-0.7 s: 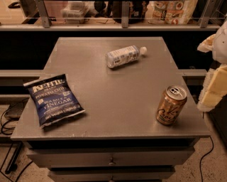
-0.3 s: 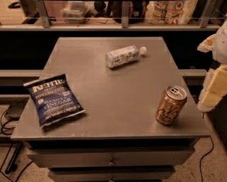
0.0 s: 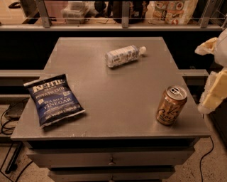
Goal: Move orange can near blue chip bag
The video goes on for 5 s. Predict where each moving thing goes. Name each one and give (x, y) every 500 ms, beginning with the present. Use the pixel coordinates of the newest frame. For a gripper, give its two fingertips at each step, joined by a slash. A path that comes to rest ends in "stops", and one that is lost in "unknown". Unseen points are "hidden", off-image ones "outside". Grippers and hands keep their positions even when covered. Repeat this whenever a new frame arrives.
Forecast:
orange soda can: (171, 105) (171, 105) (171, 105) (170, 100) (163, 90) (157, 80) (155, 78) (133, 82) (111, 85) (94, 86) (89, 86)
robot gripper: (202, 110)/(195, 52) (188, 116)/(181, 59) (178, 121)/(170, 68) (175, 110)/(171, 81) (168, 97)/(165, 76) (162, 86)/(160, 64) (160, 85)/(159, 61) (138, 88)/(138, 66) (114, 91)/(115, 70) (96, 92)/(98, 73) (90, 91)/(92, 74)

